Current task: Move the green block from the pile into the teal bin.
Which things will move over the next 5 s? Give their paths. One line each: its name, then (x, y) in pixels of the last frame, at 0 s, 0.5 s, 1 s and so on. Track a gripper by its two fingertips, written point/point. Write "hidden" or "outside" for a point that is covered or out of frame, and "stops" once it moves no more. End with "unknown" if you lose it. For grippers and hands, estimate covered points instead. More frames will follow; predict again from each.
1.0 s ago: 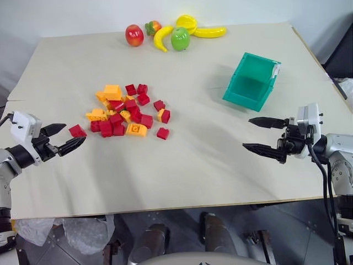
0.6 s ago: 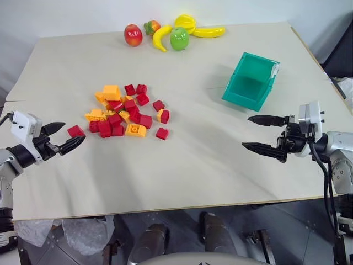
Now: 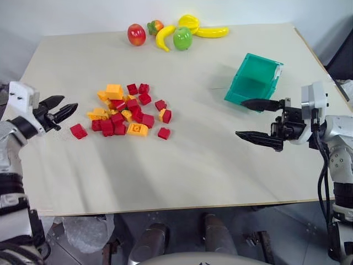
large orange block: (114, 92) (110, 91) (176, 96) (176, 100) (176, 100) (181, 100) (180, 100) stops
long red block: (117, 103) (114, 103) (140, 113) (141, 113) (141, 113) (146, 112) (144, 112) stops
small red block: (132, 104) (129, 104) (154, 108) (155, 107) (156, 107) (161, 106) (159, 106) stops
small red block: (148, 121) (145, 120) (155, 123) (155, 123) (156, 123) (160, 121) (158, 122) stops
small red block: (137, 116) (135, 115) (146, 119) (146, 119) (147, 119) (151, 118) (150, 119) stops
left gripper: (65, 97)/(78, 103) (103, 96)/(103, 118) (142, 106)/(129, 128) (108, 102)/(94, 121) (59, 109)/(77, 119) (83, 93)/(101, 108) (102, 93)/(117, 109) (109, 95)/(123, 110) (115, 97)/(128, 109) (117, 99)/(127, 108) (118, 100)/(126, 107)
right gripper: (240, 103)/(236, 132) (235, 105)/(232, 135) (237, 109)/(232, 137) (237, 106)/(232, 135) (236, 106)/(232, 136) (231, 102)/(228, 131) (232, 103)/(228, 132) (233, 103)/(229, 132) (234, 103)/(229, 132) (234, 102)/(230, 131) (235, 100)/(230, 130)

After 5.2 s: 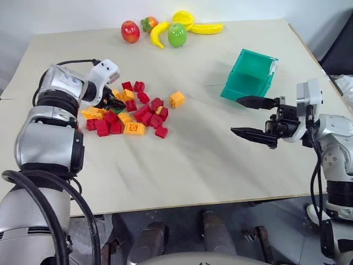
green block: (116, 108) (163, 97) (202, 136) (204, 137) (206, 139) (199, 138) (197, 137) hidden hidden hidden hidden
large orange block: (177, 99) (181, 99) (183, 98) (183, 99) (185, 99) (178, 100) (176, 99) (175, 99) (175, 99) (172, 99) (171, 99)
long red block: (142, 113) (145, 112) hidden hidden (150, 112) (143, 113) (141, 113) (140, 113) (140, 113) (138, 113) (136, 114)
small red block: (156, 106) (159, 106) hidden hidden (165, 105) (158, 106) (155, 107) (154, 107) (154, 107) (151, 107) (150, 107)
small red block: (156, 121) (159, 121) hidden hidden (164, 120) (157, 122) (155, 122) (154, 122) (154, 122) (152, 122) (151, 122)
small red block: (147, 119) (151, 118) hidden hidden (156, 117) (149, 119) (146, 119) (146, 119) (146, 119) (143, 119) (142, 120)
small orange block: (127, 96) (132, 95) (133, 94) (134, 94) (137, 94) (130, 96) (126, 96) (126, 96) (126, 96) (123, 96) (121, 97)
left gripper: (119, 101)/(126, 107) (169, 90)/(173, 103) (211, 130)/(209, 145) (206, 123)/(204, 145) (168, 105)/(170, 128) (146, 115)/(148, 141) (136, 122)/(137, 151) (137, 114)/(144, 141) (144, 96)/(158, 120) (126, 100)/(141, 123) (101, 111)/(117, 132)
right gripper: (236, 100)/(231, 129) (256, 111)/(252, 140) (267, 137)/(266, 165) (271, 136)/(268, 166) (271, 131)/(264, 160) (237, 129)/(229, 155) (201, 127)/(193, 147) (209, 108)/(204, 121) (232, 73)/(235, 81) (238, 89)/(239, 103) (244, 110)/(242, 130)

